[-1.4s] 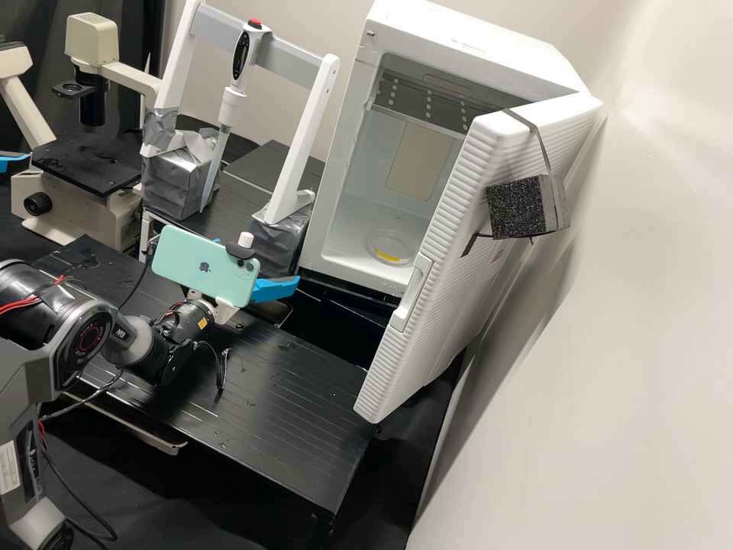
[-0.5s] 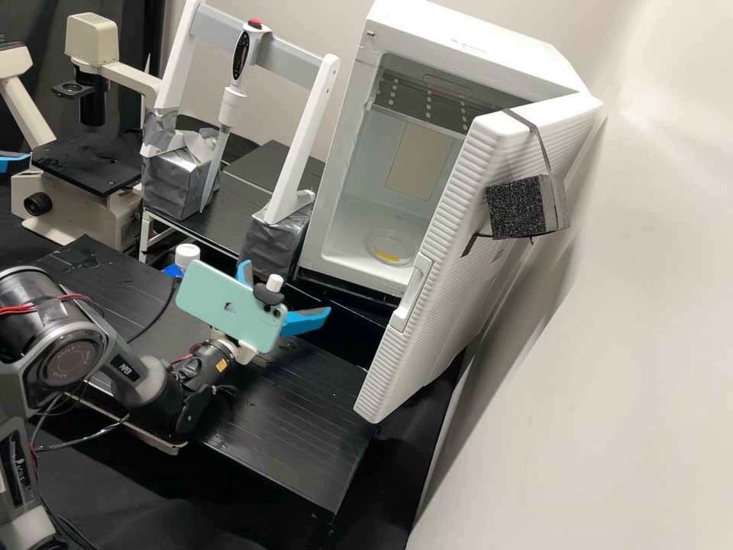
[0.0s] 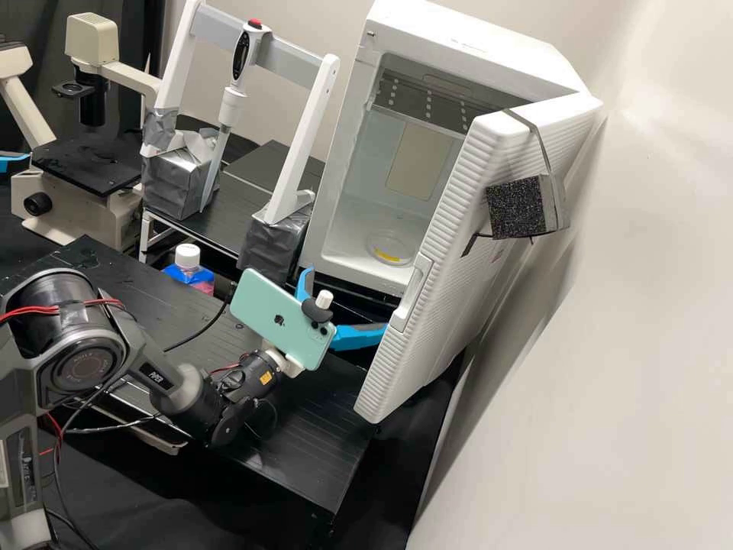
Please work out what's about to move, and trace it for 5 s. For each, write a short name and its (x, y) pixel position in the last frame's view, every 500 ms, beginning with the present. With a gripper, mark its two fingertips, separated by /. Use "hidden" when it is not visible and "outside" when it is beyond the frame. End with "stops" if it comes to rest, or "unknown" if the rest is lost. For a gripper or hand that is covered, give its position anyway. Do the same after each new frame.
robot's right gripper: (391, 327)/(315, 270) (404, 297)/(329, 246) (415, 290)/(343, 242) (422, 284)/(352, 238) (432, 280)/(362, 235) (421, 273)/(350, 232) (419, 271)/(347, 232) (425, 270)/(353, 231) (409, 259)/(371, 239) stops

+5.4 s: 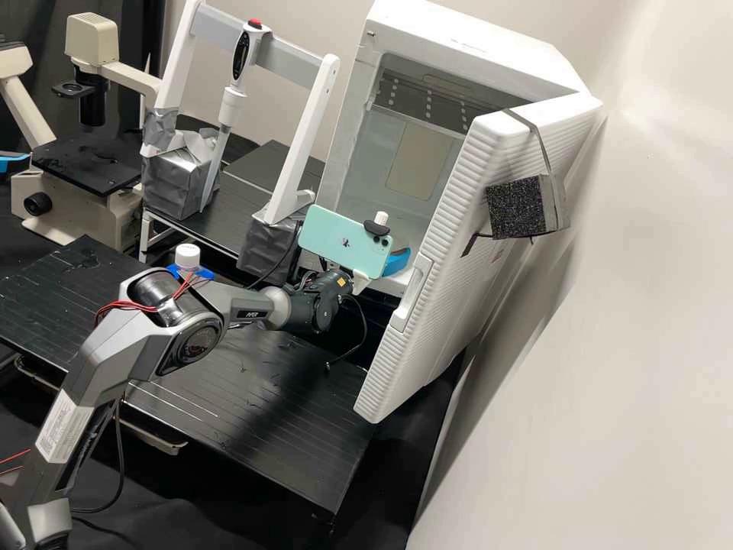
clear petri dish with yellow label: (386, 242) (395, 251) (386, 263) (369, 276) (252, 267) (143, 234) (123, 221) (115, 205) (84, 165) hidden hidden
robot's right gripper: (404, 258)/(366, 238) (416, 264)/(378, 243) (416, 270)/(377, 246) (390, 291)/(350, 264) (282, 279)/(233, 260) (166, 236)/(107, 231) (154, 219)/(95, 218) (152, 204)/(94, 203) (115, 161)/(57, 162) (108, 153)/(55, 151) (111, 160)/(62, 158)

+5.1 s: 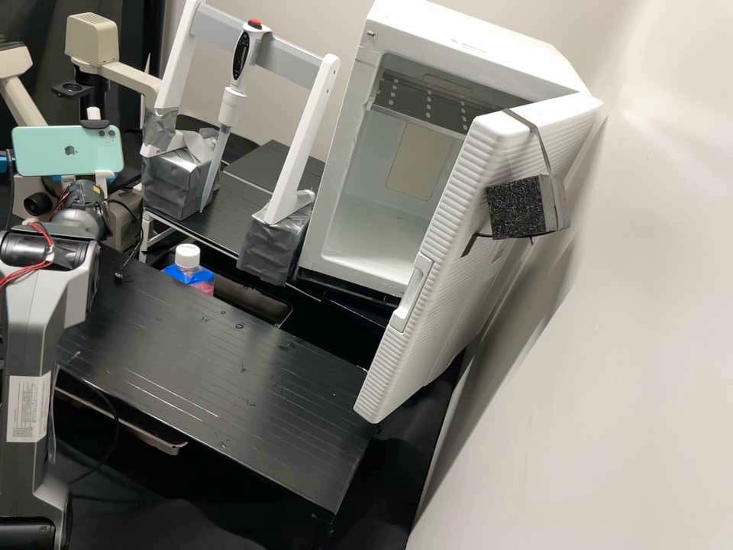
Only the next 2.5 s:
robot's right gripper: (112, 155)/(63, 154) (111, 148)/(63, 147) (111, 148)/(63, 146) (131, 148)/(41, 150) (133, 159)/(43, 158) (117, 133)/(18, 140)

